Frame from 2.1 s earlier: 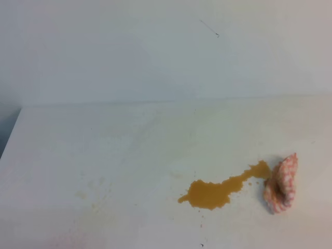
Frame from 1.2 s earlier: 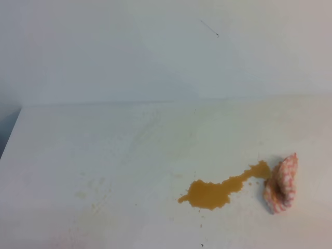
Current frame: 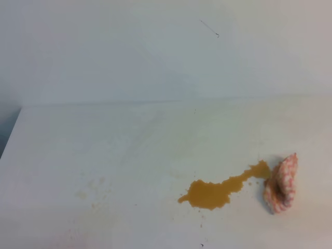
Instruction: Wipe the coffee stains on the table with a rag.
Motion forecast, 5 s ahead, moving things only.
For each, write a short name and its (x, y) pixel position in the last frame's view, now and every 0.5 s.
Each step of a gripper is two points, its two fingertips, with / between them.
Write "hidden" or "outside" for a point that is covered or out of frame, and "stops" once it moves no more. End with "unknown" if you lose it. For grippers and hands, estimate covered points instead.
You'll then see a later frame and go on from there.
pink and white checkered rag: (281, 184) (281, 184) (281, 184) (281, 184) (281, 184) (281, 184) (277, 183) (248, 170) (209, 180) (205, 189) (171, 189)
robot's right gripper: outside outside outside outside (318, 145)/outside (275, 174)/(301, 171) (278, 177)/(292, 175) (253, 169)/(256, 168) (213, 182)/(216, 181) (203, 178)/(206, 176) (172, 178)/(175, 177)

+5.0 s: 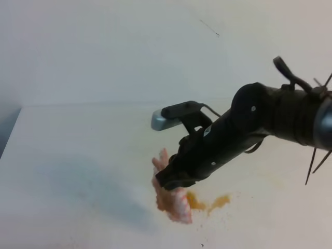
pink and white checkered rag: (171, 189) (173, 209) (234, 194) (233, 188) (233, 182) (232, 176) stops
robot's right gripper: (172, 178)/(175, 177) (182, 198)/(184, 196) (233, 179)/(236, 178) (234, 132)/(238, 130) (229, 125)/(255, 111) (259, 117)/(264, 114) (330, 106)/(330, 106) outside outside outside outside

